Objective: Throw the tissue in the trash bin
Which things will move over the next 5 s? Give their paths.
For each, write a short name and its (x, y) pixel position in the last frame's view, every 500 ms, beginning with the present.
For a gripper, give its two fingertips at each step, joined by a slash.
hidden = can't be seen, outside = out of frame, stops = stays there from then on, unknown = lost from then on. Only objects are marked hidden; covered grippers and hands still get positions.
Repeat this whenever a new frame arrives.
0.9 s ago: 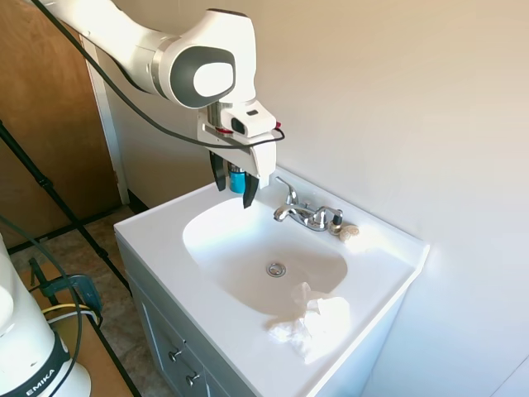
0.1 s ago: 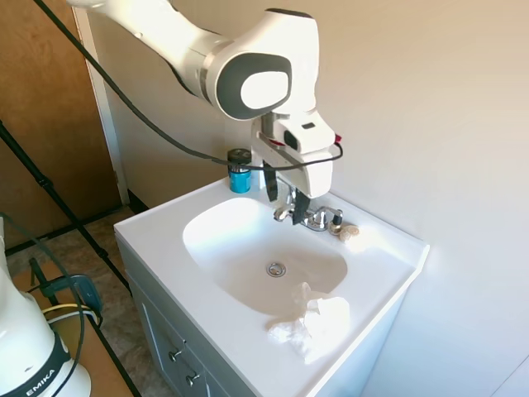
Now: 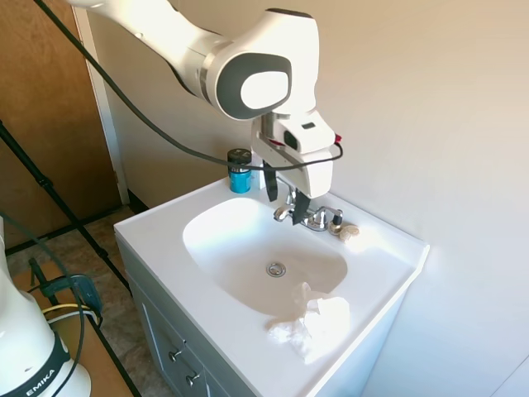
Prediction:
crumpled white tissue: (314, 324) (314, 324) (314, 324) (314, 324) (314, 324) (314, 323) (313, 320) (311, 296) (271, 220) (225, 151) (191, 148)
robot gripper: (273, 202)/(294, 225) (306, 237)/(325, 266) (318, 269)/(335, 303) (317, 281)/(332, 315) (315, 292)/(328, 326) (316, 303)/(324, 331) (320, 308)/(323, 319) (319, 285)/(320, 289) (279, 210)/(282, 214) (232, 143)/(236, 145) (196, 142)/(199, 144)

